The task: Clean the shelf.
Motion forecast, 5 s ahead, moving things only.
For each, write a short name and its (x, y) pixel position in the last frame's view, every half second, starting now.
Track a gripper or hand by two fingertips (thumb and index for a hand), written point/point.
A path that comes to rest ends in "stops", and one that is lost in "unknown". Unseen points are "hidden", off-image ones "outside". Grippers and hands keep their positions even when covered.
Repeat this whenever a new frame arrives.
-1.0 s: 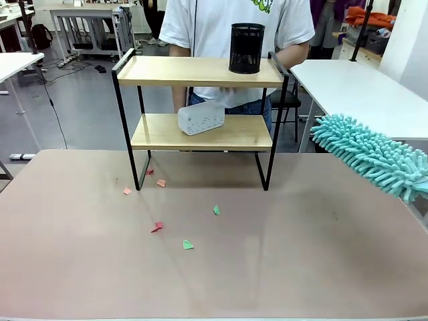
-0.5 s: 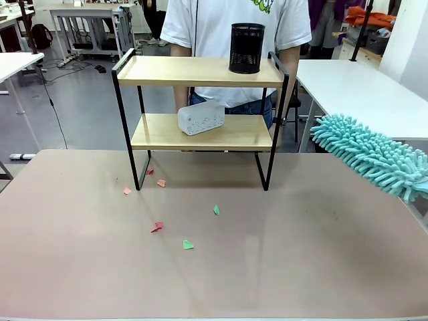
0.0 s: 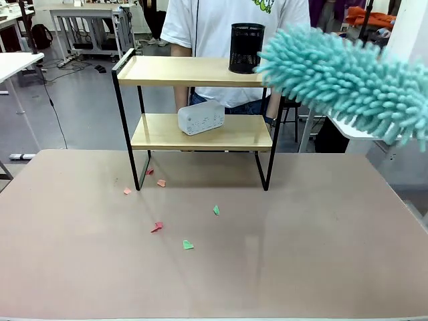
turquoise microfiber duster: (374, 92) (298, 159) (289, 197) (257, 193) (224, 192) (217, 175) (217, 156) (217, 154) (218, 157) stops
robot's left gripper: outside outside outside/(52, 176) (76, 141)/(108, 162) (125, 134)/(146, 157) (132, 156)/(155, 179) (150, 161)/(169, 183) (153, 160)/(171, 182) (163, 187)/(164, 188) stops
robot's right gripper: outside (426, 185)/outside (423, 211)/(427, 212) (386, 186)/(391, 185) (347, 183)/(350, 181) (338, 169)/(341, 166) (328, 156)/(330, 152) stops

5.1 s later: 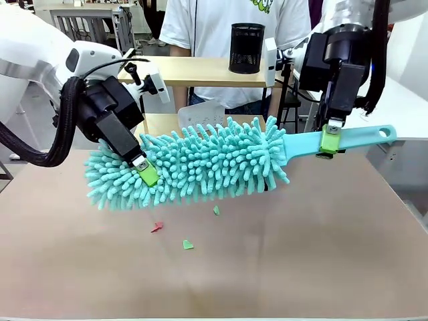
turquoise microfiber duster: (220, 159) (155, 116) (90, 72) (42, 65) (39, 95) (45, 112) (46, 112) (47, 111) (56, 96) (86, 63) (160, 39)
hand on the left: outside outside outside outside (88, 90)/(90, 94) (86, 85)/(83, 89) (85, 80)/(76, 83) (85, 79)/(77, 81) (91, 73)/(84, 76) (110, 65)/(107, 68) (164, 75)/(160, 79)
robot's left gripper: (162, 187)/(165, 191) (160, 188)/(163, 191) (102, 140)/(108, 144) outside/(2, 87) (39, 108)/(42, 114) (52, 118)/(55, 124) (52, 118)/(55, 124) (49, 113)/(56, 129) (40, 103)/(55, 135) (20, 79)/(47, 120) (41, 86)/(68, 129)
robot's right gripper: (324, 158)/(328, 151) (323, 157)/(338, 131) (357, 152)/(375, 120) (396, 171)/(414, 130) (392, 171)/(409, 129) (392, 170)/(409, 128) (392, 170)/(409, 128) (392, 170)/(409, 128) (392, 170)/(409, 128) (391, 170)/(408, 128) (312, 141)/(324, 96)

